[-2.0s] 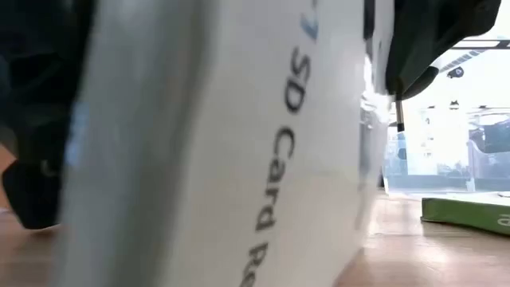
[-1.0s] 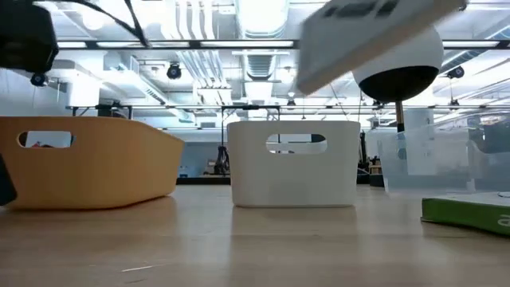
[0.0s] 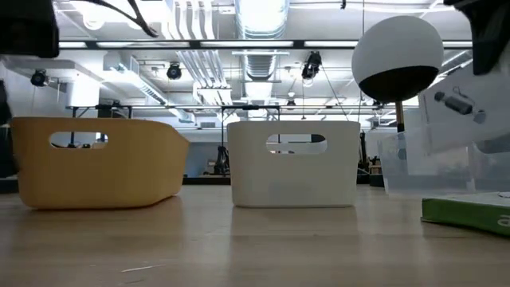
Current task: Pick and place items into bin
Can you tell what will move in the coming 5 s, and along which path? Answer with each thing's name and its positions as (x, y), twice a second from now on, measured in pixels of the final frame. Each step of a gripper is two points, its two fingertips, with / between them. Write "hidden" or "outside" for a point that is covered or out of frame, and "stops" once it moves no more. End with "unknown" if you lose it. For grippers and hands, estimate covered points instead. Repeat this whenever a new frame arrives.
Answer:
white SD card reader box: (470, 107) (463, 128) (456, 149) (451, 169) (453, 184) (454, 191) stops
white and green SD card reader box: (486, 214) (486, 214) (486, 214) (486, 214) (486, 214) (486, 214) (432, 220) (296, 237) (187, 251) (185, 251) (174, 248)
robot's left gripper: outside outside outside outside outside outside outside outside (9, 12)/(9, 12) outside (26, 231)/(26, 231)
robot's right gripper: (488, 75)/(493, 75) (472, 104)/(477, 105) (458, 133)/(464, 134) (495, 115)/outside outside outside outside (402, 143)/(403, 143) (451, 132)/(451, 133) (421, 127)/(421, 128) (412, 176)/(412, 178)

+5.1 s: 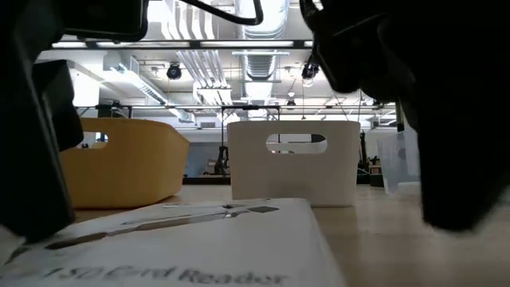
white and green SD card reader box: (171, 248) (163, 247) (148, 242) (142, 243) (142, 243) (146, 245) (140, 223) (82, 143) (67, 143) stops
robot's left gripper: (36, 225)/(36, 225) (108, 132)/(108, 132) (48, 221)/(48, 221) (41, 210)/(41, 210) (98, 168)/(98, 168) (90, 201)/(90, 201) (68, 251)/(68, 251) outside (42, 271)/(42, 271) (40, 270)/(40, 270) (52, 256)/(52, 256)
robot's right gripper: (448, 232)/(448, 233) (347, 257)/(348, 258) (303, 241)/(304, 241) (282, 220)/(283, 221) (288, 225)/(289, 226) (296, 230)/(297, 231) (292, 224)/(293, 224) (182, 100)/(183, 101) (139, 80)/(140, 81) (194, 65)/(207, 84) outside/(228, 43)

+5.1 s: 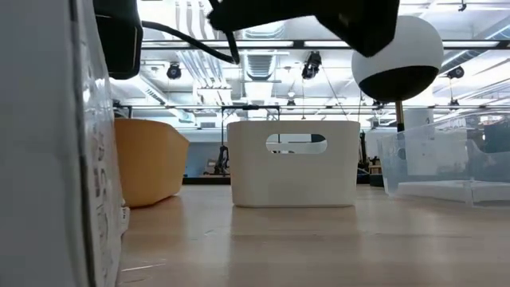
white and green SD card reader box: (68, 143) (116, 140) (170, 142) (224, 143) (275, 143) (295, 145) (328, 150) (359, 163) (381, 137) (402, 101) (421, 88)
robot's left gripper: (53, 255)/(53, 255) (119, 232)/(119, 232) (129, 219)/(129, 219) (152, 138)/(152, 138) (173, 88)/(173, 88) (198, 101)/(198, 101) (256, 100)/(256, 100) (291, 97)/(291, 97) (309, 109)/(309, 109) (286, 85)/(286, 85) (195, 129)/(195, 129)
robot's right gripper: outside/(207, 27) outside/(241, 7) outside/(245, 26) outside/(246, 23) (347, 17)/(352, 81) outside/(428, 91) outside/(335, 81) (316, 82)/(342, 122) (347, 166)/(374, 169) (369, 127)/(370, 128) outside

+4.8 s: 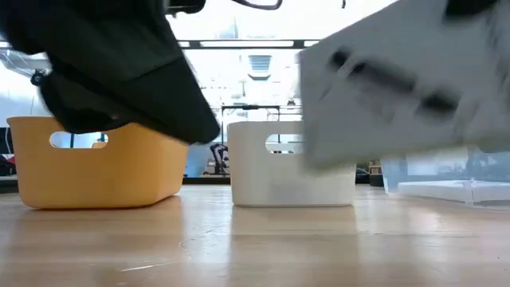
white and green SD card reader box: (414, 80) (430, 100) (446, 120) (437, 143) (449, 150) (458, 159) (465, 173) stops
robot's left gripper: (215, 126)/(215, 126) (216, 87)/(216, 87) (189, 85)/(189, 85) (191, 75)/(191, 75) (190, 76)/(190, 76) (191, 76)/(191, 76) (240, 15)/(240, 15) outside outside outside outside
robot's right gripper: (462, 30)/(465, 35) outside outside (458, 120)/(463, 122) (469, 134)/(481, 138) outside (443, 29)/(447, 55) (404, 2)/(403, 22) (423, 27)/(423, 40) outside outside

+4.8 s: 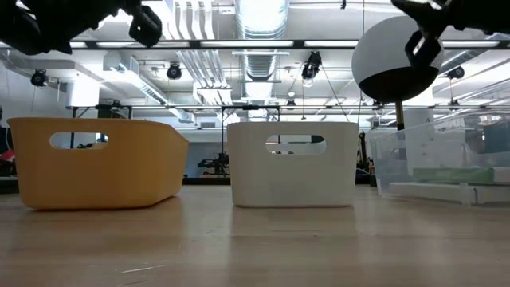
robot's left gripper: outside outside (114, 23)/(114, 23) (108, 12)/(108, 12) outside outside outside (95, 18)/(95, 18) (95, 17)/(95, 17) (97, 21)/(97, 21) (98, 25)/(98, 25)
robot's right gripper: outside outside (422, 22)/(416, 31) (417, 51)/(412, 59) (422, 43)/(417, 51) (424, 43)/(418, 51) (424, 43)/(418, 51) (422, 50)/(416, 58) stops

